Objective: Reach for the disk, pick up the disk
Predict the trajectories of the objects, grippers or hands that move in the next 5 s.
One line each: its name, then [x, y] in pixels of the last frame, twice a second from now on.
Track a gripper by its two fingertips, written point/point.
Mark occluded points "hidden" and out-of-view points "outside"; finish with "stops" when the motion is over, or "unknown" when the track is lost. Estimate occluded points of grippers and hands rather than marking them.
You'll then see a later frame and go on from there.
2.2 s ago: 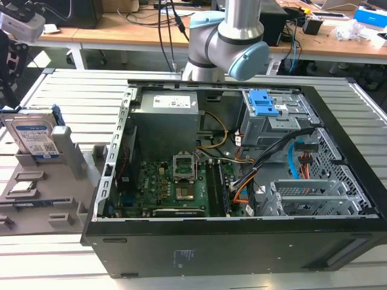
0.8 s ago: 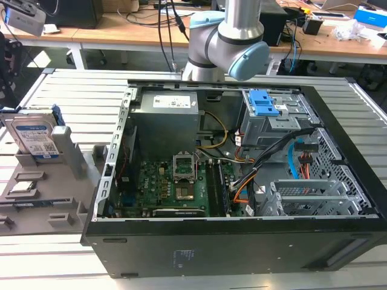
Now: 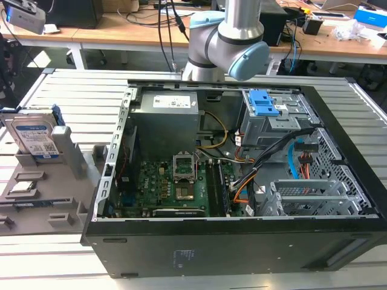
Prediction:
gripper: [9, 98]/[9, 98] [9, 98]/[9, 98] [9, 98]/[9, 98] [9, 98]/[9, 98] [9, 98]/[9, 98] [11, 96]/[6, 101] [14, 91]/[2, 105] [14, 91]/[2, 104] [10, 90]/outside [10, 87]/outside [12, 84]/[1, 97]

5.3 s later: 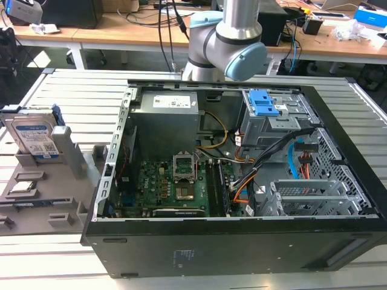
gripper: [12, 83]/[1, 96] [13, 85]/[1, 97] [15, 89]/[4, 102] [16, 92]/[5, 104] [14, 92]/[3, 105] [15, 93]/[5, 105] [15, 98]/[6, 110] [16, 103]/[7, 115] [21, 106]/[12, 118] [24, 111]/[15, 123] [25, 113]/[16, 125]

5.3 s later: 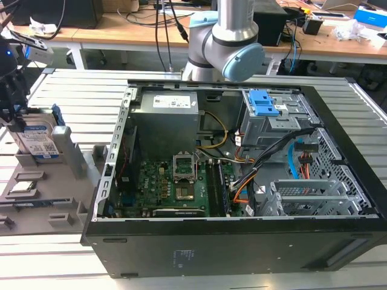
hard disk in blue caddy: [38, 135] [38, 135] [38, 135] [38, 135] [38, 135] [38, 135] [38, 133] [37, 130] [36, 128] [35, 125] [35, 123]
gripper: [25, 113]/[16, 125] [24, 115]/[18, 123] [24, 115]/[18, 123] [24, 115]/[18, 123] [24, 115]/[18, 123] [24, 115]/[18, 123] [22, 113]/[17, 121] [21, 110]/[15, 118] [19, 107]/[13, 115] [18, 104]/[12, 112] [17, 100]/[10, 108]

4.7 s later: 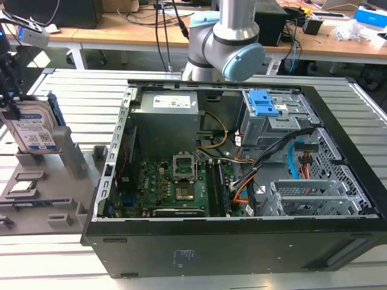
hard disk in blue caddy: [35, 124] [34, 122] [33, 119] [32, 116] [31, 112] [30, 108] [29, 104] [28, 98] [26, 94] [24, 87] [23, 82]
gripper: [18, 103]/[11, 111] [17, 99]/[10, 107] [16, 97]/[9, 105] [14, 92]/[8, 101] [13, 87]/[5, 95] [11, 83]/[4, 91] [9, 77]/[2, 85] [8, 72]/outside [5, 66]/outside [3, 61]/outside [1, 54]/outside

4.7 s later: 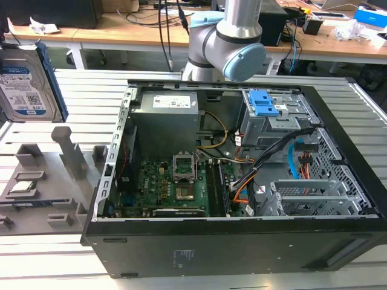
hard disk in blue caddy: [24, 85] [22, 80] [21, 76] [19, 72] [18, 68] [17, 62] [14, 54] [12, 48] stops
gripper: [2, 57]/outside outside outside outside outside outside outside outside stops

